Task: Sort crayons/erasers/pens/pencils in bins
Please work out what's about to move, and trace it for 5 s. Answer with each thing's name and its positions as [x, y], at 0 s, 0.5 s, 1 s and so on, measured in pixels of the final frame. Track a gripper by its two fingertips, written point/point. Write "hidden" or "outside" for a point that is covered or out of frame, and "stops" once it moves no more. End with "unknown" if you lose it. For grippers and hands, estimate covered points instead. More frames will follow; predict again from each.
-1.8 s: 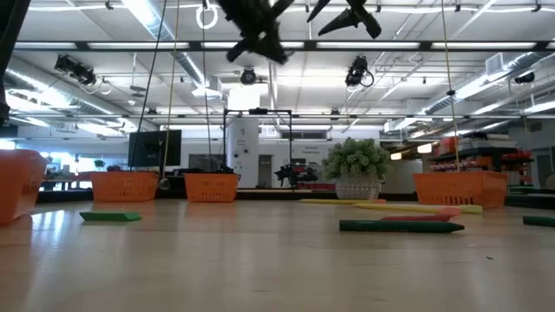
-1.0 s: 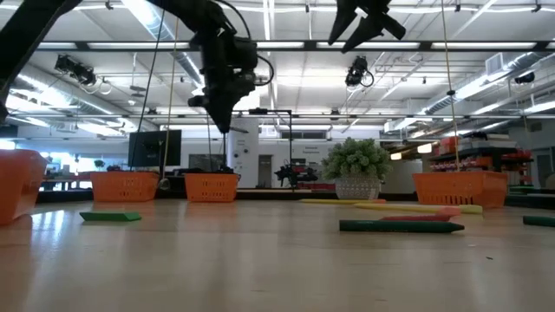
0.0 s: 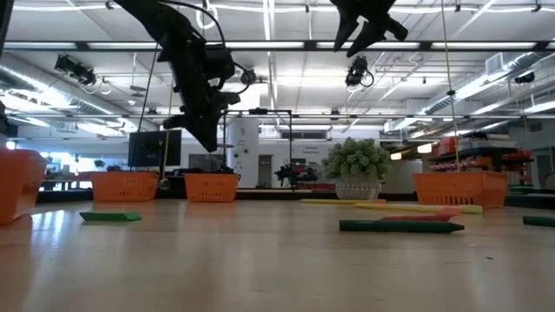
thin dark pen: [217, 145] [216, 158] [219, 166] [218, 171] hidden hidden hidden hidden hidden hidden hidden
robot's left gripper: [213, 151]/[215, 150] [211, 163]/[213, 162] [217, 172]/[219, 171] [214, 172]/[216, 172] [215, 189]/[217, 188] [214, 189]/[221, 186] [225, 145]/[231, 141] [232, 87]/[233, 79] [156, 86]/[147, 75] [144, 140]/[119, 125] [136, 165]/[103, 159]
robot's right gripper: [335, 52]/[347, 57] [341, 56]/[354, 60] [342, 57]/[354, 61] [342, 56]/[355, 60] [343, 58]/[356, 62] [343, 58]/[356, 63] [338, 55]/[351, 62] [347, 30]/[357, 43] [364, 59]/[372, 71] [367, 37]/[382, 51] [361, 37]/[381, 51]

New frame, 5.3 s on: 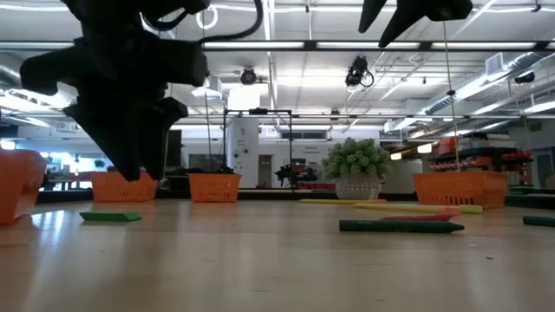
green eraser: [110, 217] [110, 217] [110, 217] [104, 218] [117, 200] [94, 165] [50, 126] hidden hidden hidden hidden
robot's left gripper: [154, 177]/[129, 178] [128, 202]/[99, 206] [117, 221]/[90, 228] [114, 223]/[99, 227] [129, 199]/[117, 201] [98, 156]/[86, 156] [57, 124]/[46, 122] outside outside outside outside
robot's right gripper: [364, 33]/[383, 47] [372, 23]/[388, 38] [378, 20]/[392, 35] [373, 21]/[388, 35] [372, 21]/[387, 35] [371, 21]/[385, 34] [370, 21]/[385, 34] [369, 22]/[384, 35] [363, 30]/[378, 42] [371, 56]/[388, 65] [372, 64]/[388, 71]

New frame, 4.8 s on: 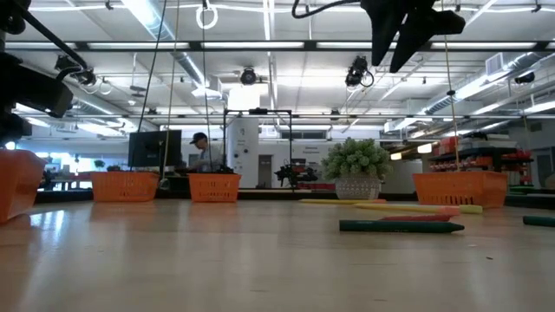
yellow pencil with orange cap: [409, 209] [409, 209] [409, 209] [409, 209] [409, 209] [409, 209] [403, 209] [387, 198] [336, 135] [277, 75] [214, 56]
robot's left gripper: outside outside outside [105, 73]/[105, 52] [178, 22]/outside [191, 20]/outside [189, 18]/outside [188, 18]/outside [187, 25]/[193, 7] [182, 43]/[189, 30] [171, 20]/[176, 8]
robot's right gripper: [377, 67]/[393, 73] [367, 58]/[382, 65] [371, 62]/[387, 70] [407, 153]/[425, 157] [436, 177]/[452, 179] [441, 208]/[455, 207] [441, 218]/[448, 217] [434, 213]/[438, 213] [367, 147]/[372, 150] [290, 70]/[294, 76] [214, 62]/[218, 67]

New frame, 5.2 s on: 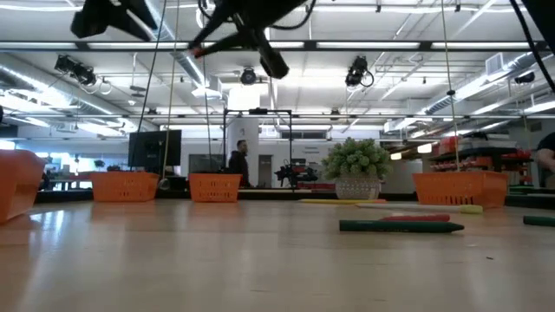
yellow pencil with orange cap: [187, 54] [189, 51] [190, 48] [193, 50] [187, 57] [155, 77] [134, 90] [133, 113] [132, 135] [132, 146] [136, 161]
robot's left gripper: [151, 38]/[158, 28] [164, 45]/[180, 23] [194, 57]/[215, 31] [198, 54]/[212, 37] [204, 47]/[206, 45] [163, 78]/[165, 77] [146, 93]/[149, 91] [131, 123]/[134, 122] [146, 136]/[148, 135] [142, 149]/[144, 149] [133, 167]/[137, 167]
robot's right gripper: [193, 50]/[197, 56] [193, 46]/[197, 52] [188, 34]/[192, 41] [195, 44]/[199, 50] [198, 49]/[207, 61] [203, 44]/[220, 66] [201, 28]/[220, 53] [200, 14]/[219, 42] [200, 8]/[220, 38] [201, 23]/[220, 49] [201, 24]/[220, 49]

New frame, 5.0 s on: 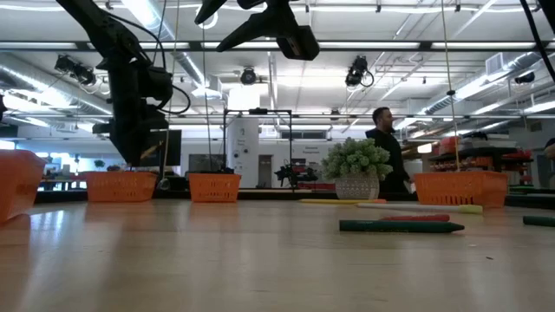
white pencil with yellow cap: [421, 207] [421, 207] [421, 207] [421, 207] [421, 207] [421, 207] [421, 207] [421, 207] [421, 207] [415, 206] [402, 193]
robot's left gripper: [133, 167]/[137, 167] [138, 166]/[140, 166] [135, 137]/[139, 136] [156, 56]/[159, 52] outside outside outside outside outside outside outside
robot's right gripper: [201, 24]/[220, 49] [201, 23]/[220, 49] [300, 89]/[319, 102] [369, 166]/[379, 169] [357, 182]/[366, 183] [360, 186]/[367, 185] [373, 200]/[380, 199] [376, 210]/[382, 208] [377, 215]/[382, 214] [377, 216]/[378, 215] [363, 196]/[365, 196]

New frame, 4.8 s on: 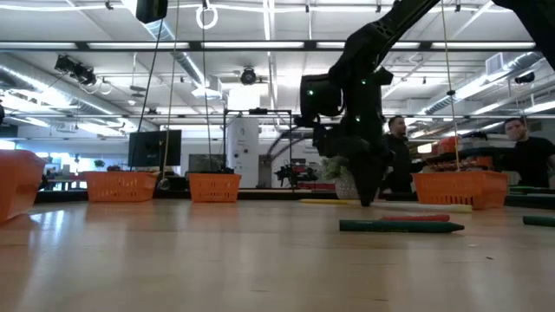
white pencil with yellow cap: [411, 205] [389, 175] [301, 105] [281, 85] [266, 65] [258, 55] [256, 55] [254, 54] [252, 53] stops
robot's left gripper: outside outside [213, 8]/[215, 2] [234, 52]/[240, 44] [234, 67]/[253, 49] [247, 69]/[267, 50] [249, 73]/[268, 56] [251, 72]/[266, 58] [251, 72]/[265, 59] [255, 69]/[262, 62] [257, 68]/[259, 66]
robot's right gripper: [367, 206]/[368, 206] [348, 171]/[351, 172] [291, 93]/[294, 96] [280, 74]/[282, 77] [272, 56]/[274, 59] [267, 44]/[269, 48] [265, 42]/[267, 46] stops

